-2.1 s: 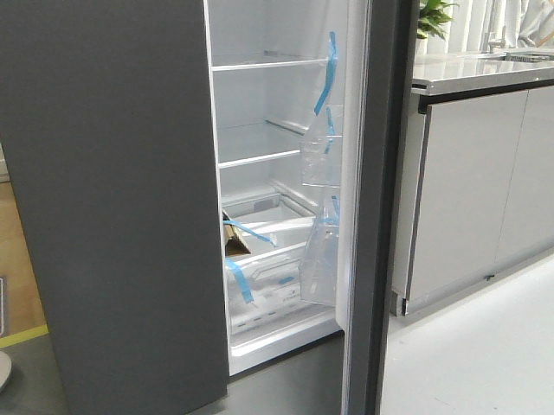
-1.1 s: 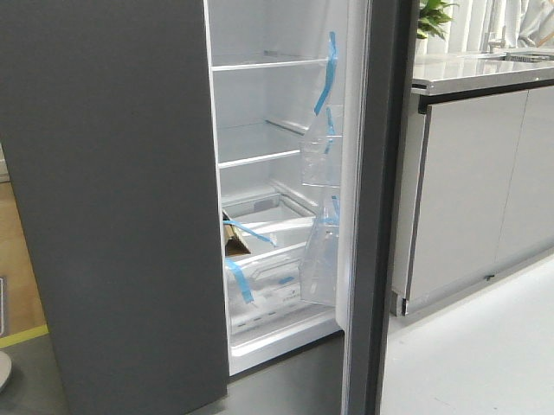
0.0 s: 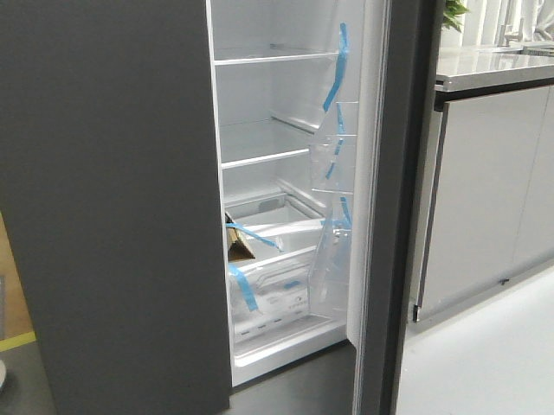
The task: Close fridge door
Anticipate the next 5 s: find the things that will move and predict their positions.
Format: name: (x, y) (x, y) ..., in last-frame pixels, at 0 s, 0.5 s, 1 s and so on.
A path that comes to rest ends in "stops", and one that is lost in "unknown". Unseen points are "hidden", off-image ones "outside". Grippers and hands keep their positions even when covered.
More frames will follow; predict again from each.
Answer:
dark grey fridge door: (385, 204) (374, 204) (346, 206) (352, 209) (384, 211) (418, 212) (442, 213) (458, 214) (467, 216) stops

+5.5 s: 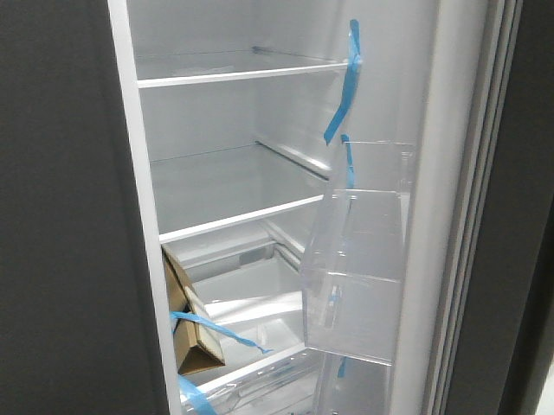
dark grey fridge door: (470, 216) (445, 213) (374, 206) (333, 201) (310, 197) (300, 195) stops

